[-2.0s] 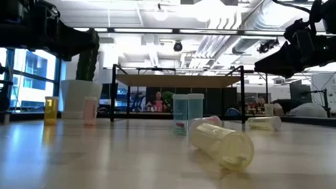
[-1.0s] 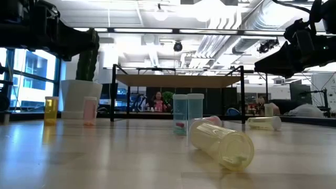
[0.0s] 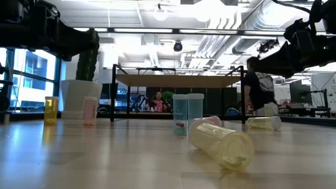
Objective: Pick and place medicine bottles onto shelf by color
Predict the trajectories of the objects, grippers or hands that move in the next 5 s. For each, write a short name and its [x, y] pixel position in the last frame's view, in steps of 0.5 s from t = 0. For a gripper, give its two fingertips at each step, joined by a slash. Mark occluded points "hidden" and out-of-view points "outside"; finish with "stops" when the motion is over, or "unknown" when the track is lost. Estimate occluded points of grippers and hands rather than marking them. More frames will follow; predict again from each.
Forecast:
robot's right gripper: [254, 66]/[254, 70] [254, 66]/[254, 70] [254, 66]/[254, 70] [254, 66]/[254, 70] [254, 66]/[254, 70] [254, 66]/[254, 70] [254, 66]/[254, 70] [254, 66]/[254, 70] [254, 66]/[254, 70] [254, 66]/[254, 70] [253, 56]/[252, 62]

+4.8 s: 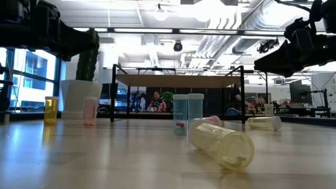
blue medicine bottle: [195, 114] [195, 114] [195, 114] [195, 114] [195, 114] [195, 114] [195, 114] [195, 114] [195, 114] [195, 114] [200, 89]
robot's left gripper: [96, 46]/[94, 39] [96, 46]/[94, 39] [96, 44]/[92, 34] [93, 20]/[90, 10] [94, 23]/[92, 13] [94, 23]/[92, 13] [94, 25]/[93, 15] stops
robot's right gripper: [254, 63]/[253, 68] [253, 47]/[252, 55] [254, 10]/[249, 22] [228, 8]/[222, 24] [209, 30]/[203, 43] [201, 62]/[196, 71] [196, 88]/[193, 94] [193, 96]/[190, 101] [191, 96]/[190, 100] [193, 98]/[192, 100] [202, 82]/[199, 86]

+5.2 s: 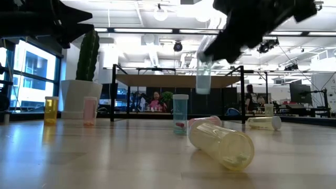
blue medicine bottle: [204, 73] [204, 29] [218, 35] [218, 51] [214, 62] [209, 69] [205, 74] [204, 75] hidden hidden hidden
robot's right gripper: [203, 51]/[200, 56] [205, 16]/[207, 19] [220, 28]/[223, 30] [215, 49]/[218, 51] [208, 61]/[212, 62] [209, 63]/[212, 65] [208, 70]/[211, 71] [208, 71]/[213, 72] [208, 60]/[214, 62] [210, 35]/[215, 39] [216, 22]/[220, 27]

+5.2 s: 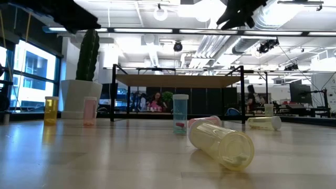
pink medicine bottle: [90, 111] [90, 111] [90, 111] [90, 111] [90, 111] [91, 111] [100, 97] [118, 64] [138, 23] [141, 45] [140, 65]
robot's left gripper: [102, 29]/[99, 24] [103, 65]/[97, 61] [100, 87]/[93, 84] [98, 99]/[91, 98] [98, 103]/[92, 102] [97, 103]/[93, 103] [100, 98]/[97, 97] [132, 42]/[132, 41] [135, 18]/[138, 17] [141, 44]/[143, 44] [139, 62]/[141, 62]
robot's right gripper: [217, 25]/[221, 30] [221, 30]/[225, 35] [221, 30]/[225, 35] [221, 31]/[225, 35] [221, 31]/[225, 35] [221, 31]/[225, 35] [221, 31]/[225, 35] [222, 32]/[226, 36] [222, 32]/[226, 36] [223, 33]/[227, 38] [225, 35]/[229, 39]

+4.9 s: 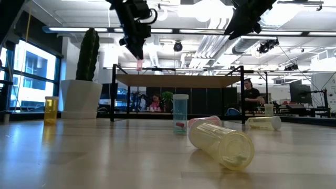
pink medicine bottle: [140, 64] [141, 70] [141, 73] stops
robot's left gripper: [139, 59]/[141, 59] [140, 65]/[143, 64] [139, 70]/[142, 69] [139, 70]/[142, 69] [138, 70]/[142, 69] [142, 59]/[146, 57] [146, 43]/[149, 39] [142, 45]/[144, 40] [134, 50]/[133, 44] [119, 53]/[114, 45] [92, 62]/[89, 59]
robot's right gripper: [225, 35]/[229, 39] [225, 35]/[229, 39] [225, 35]/[229, 39] [225, 35]/[229, 39] [225, 35]/[229, 39] [225, 35]/[229, 40] [225, 31]/[227, 36] [227, 18]/[227, 26] [228, 34]/[227, 42] [221, 35]/[221, 42] [215, 24]/[215, 32]

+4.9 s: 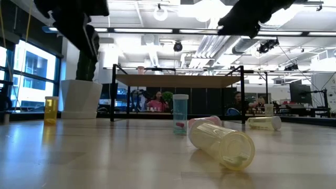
pale yellow medicine bottle: [264, 123] [264, 123] [264, 123] [264, 123] [264, 123] [264, 123] [264, 123] [264, 123] [265, 123] [264, 123] [238, 94]
robot's left gripper: [96, 63]/[92, 59] [79, 56]/[75, 52] [74, 51]/[69, 46] [73, 51]/[69, 46] [72, 51]/[67, 46] [74, 51]/[69, 46] [74, 51]/[69, 46] [74, 51]/[69, 46] [74, 51]/[69, 45] [74, 50]/[69, 45] [84, 47]/[79, 37]
robot's right gripper: [217, 24]/[217, 33] [206, 17]/[205, 25] [228, 35]/[226, 47] [240, 17]/[237, 31] [239, 30]/[239, 39] [253, 72]/[257, 77] [261, 101]/[267, 103] [266, 121]/[273, 120] [267, 126]/[272, 125] [268, 126]/[271, 126] [240, 94]/[242, 98]

